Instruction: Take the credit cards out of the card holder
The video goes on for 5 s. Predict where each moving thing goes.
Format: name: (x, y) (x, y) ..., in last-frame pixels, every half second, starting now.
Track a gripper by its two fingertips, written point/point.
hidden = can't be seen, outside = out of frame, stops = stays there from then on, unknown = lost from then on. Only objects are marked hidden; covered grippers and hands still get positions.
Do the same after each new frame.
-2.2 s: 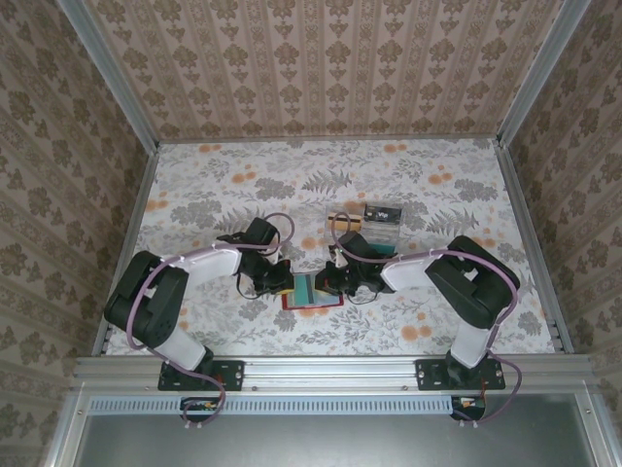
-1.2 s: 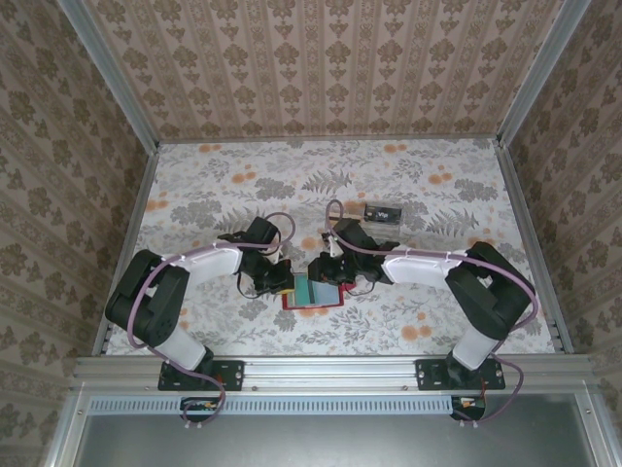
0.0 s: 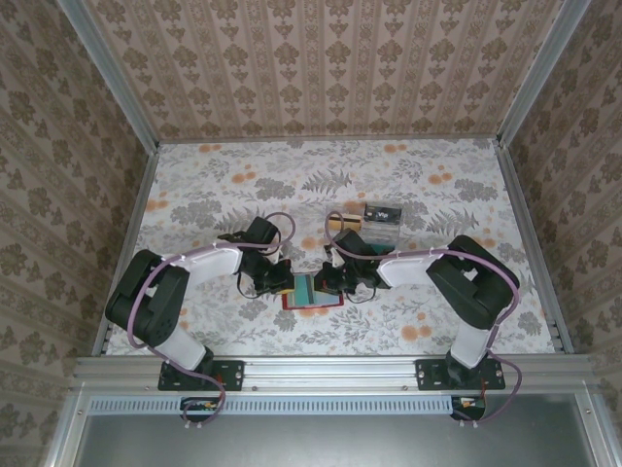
teal card with black stripe: (302, 289) (306, 289) (309, 289) (311, 288) (313, 287) (309, 287) (306, 288) (314, 286) (326, 277) (334, 264) (354, 254)
robot's left gripper: (291, 290)/(292, 290) (291, 290)/(292, 290) (292, 290)/(292, 290) (292, 290)/(292, 290) (292, 290)/(292, 290) (292, 290)/(292, 290) (292, 290)/(292, 290) (292, 290)/(292, 290) (292, 290)/(292, 290) (281, 265)/(290, 261) (254, 242)/(279, 227)
robot's right gripper: (314, 289)/(314, 289) (320, 288)/(321, 288) (320, 288)/(321, 288) (325, 284)/(325, 284) (322, 282)/(326, 284) (316, 285)/(321, 286) (315, 286)/(316, 286) (323, 283)/(324, 283) (337, 277)/(337, 277) (340, 250)/(340, 250) (365, 236)/(365, 236)

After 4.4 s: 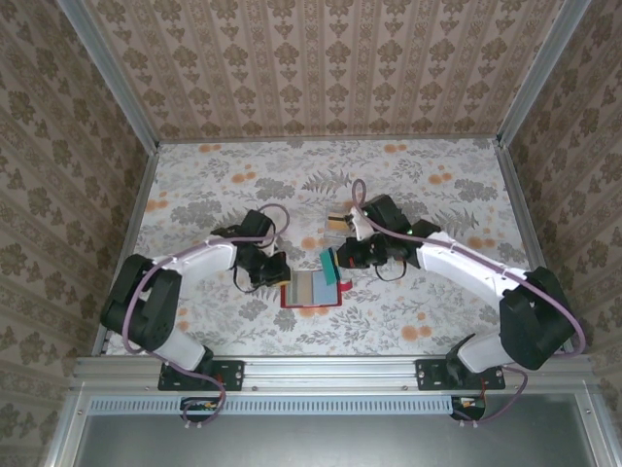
teal card with black stripe: (329, 266) (350, 256) (371, 247) (376, 247) stops
robot's left gripper: (287, 281)/(288, 281) (257, 244)/(282, 229) (253, 240)/(277, 226) (250, 240)/(275, 225) (248, 241)/(272, 226) (246, 243)/(271, 228) (246, 245)/(269, 230) (245, 246)/(269, 230) (246, 246)/(269, 230) (259, 258)/(280, 246) (279, 273)/(291, 267)
robot's right gripper: (337, 262)/(338, 262) (358, 238)/(358, 238) (373, 239)/(373, 239) (378, 248)/(378, 247) (378, 248)/(378, 248) (377, 248)/(377, 248) (376, 252)/(376, 246) (377, 244)/(378, 236) (376, 238)/(379, 229) (354, 241)/(361, 234) (337, 274)/(342, 272)

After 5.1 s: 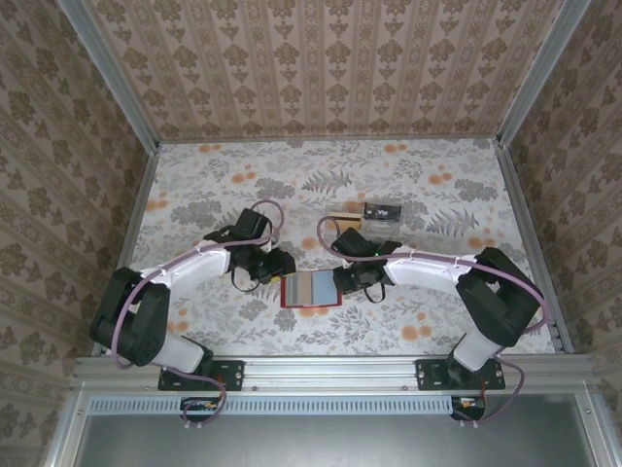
robot's left gripper: (283, 276)/(293, 272) (288, 282)/(295, 279) (285, 284)/(293, 281) (289, 284)/(302, 279) (290, 284)/(313, 275) (289, 283)/(315, 275) (283, 277)/(303, 270) (284, 285)/(285, 285) stops
robot's right gripper: (340, 283)/(345, 281) (336, 287)/(341, 286) (335, 287)/(341, 285) (335, 287)/(340, 285) (335, 287)/(340, 285) (335, 287)/(341, 285) (333, 280)/(340, 278) (317, 277)/(321, 277) (311, 284)/(314, 285) stops

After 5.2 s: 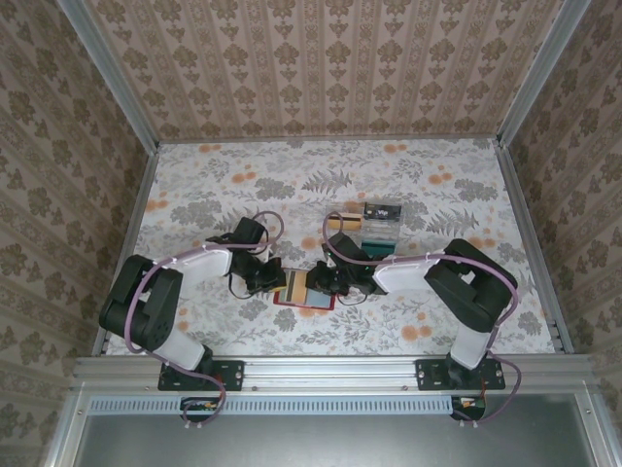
gold card with black stripe: (297, 287) (297, 287) (301, 288) (302, 288) (303, 288) (303, 288) (303, 287) (307, 287) (326, 282) (334, 251) (338, 225)
robot's left gripper: (284, 287)/(284, 287) (284, 287)/(284, 287) (284, 287)/(284, 287) (283, 287)/(283, 287) (282, 287)/(286, 285) (289, 294)/(290, 294) (290, 294)/(290, 294) (290, 294)/(290, 294) (289, 294)/(289, 294) (282, 274)/(289, 272) (253, 245)/(277, 230)
robot's right gripper: (306, 285)/(310, 286) (305, 286)/(307, 287) (312, 287)/(312, 287) (313, 286)/(313, 286) (313, 286)/(313, 286) (314, 285)/(315, 285) (311, 282)/(315, 284) (313, 284)/(313, 284) (330, 277)/(330, 277) (339, 261)/(339, 261) (340, 220)/(341, 220)

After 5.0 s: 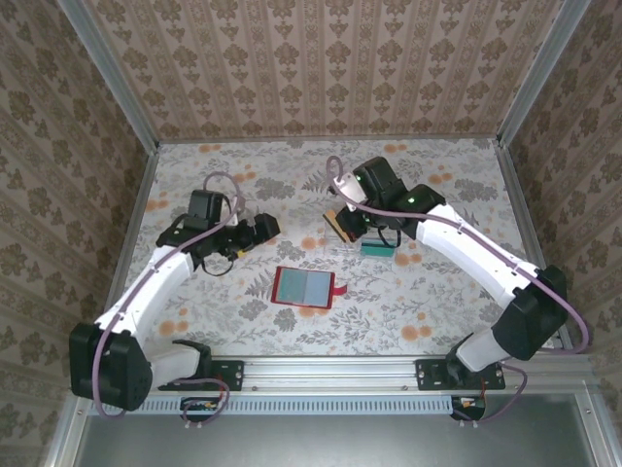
robot's left gripper: (254, 245)/(278, 231) (243, 246)/(267, 230) (241, 245)/(264, 229) (240, 245)/(263, 229) (239, 249)/(262, 232) (239, 251)/(262, 233) (241, 252)/(263, 235) (262, 268)/(279, 258) (276, 277)/(288, 271) (281, 284)/(294, 279) (278, 279)/(291, 274)
robot's right gripper: (340, 220)/(341, 220) (342, 214)/(342, 214) (343, 216)/(343, 215) (341, 219)/(341, 218) (342, 222)/(343, 219) (344, 215)/(345, 206) (344, 212)/(347, 203) (327, 237)/(335, 231) (330, 286)/(336, 285) stops

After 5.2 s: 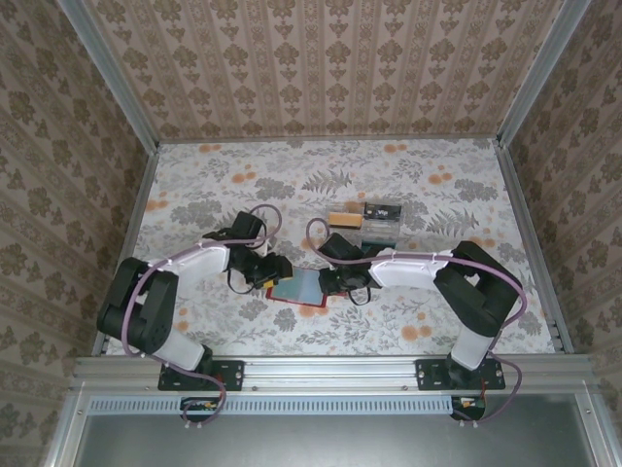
robot's left gripper: (277, 282)/(290, 277) (283, 285)/(298, 278) (287, 283)/(307, 274) (279, 276)/(299, 266) (276, 282)/(296, 272) (276, 280)/(295, 271) (279, 283)/(299, 273) (283, 282)/(306, 270) (269, 276)/(288, 265) (272, 287)/(281, 282) (276, 290)/(283, 287)
robot's right gripper: (325, 285)/(331, 283) (325, 284)/(331, 283) (325, 284)/(331, 283) (325, 284)/(331, 283) (325, 284)/(331, 283) (325, 284)/(331, 283) (325, 284)/(331, 283) (325, 284)/(331, 283) (330, 274)/(339, 273) (306, 273)/(311, 273) (308, 281)/(312, 282)

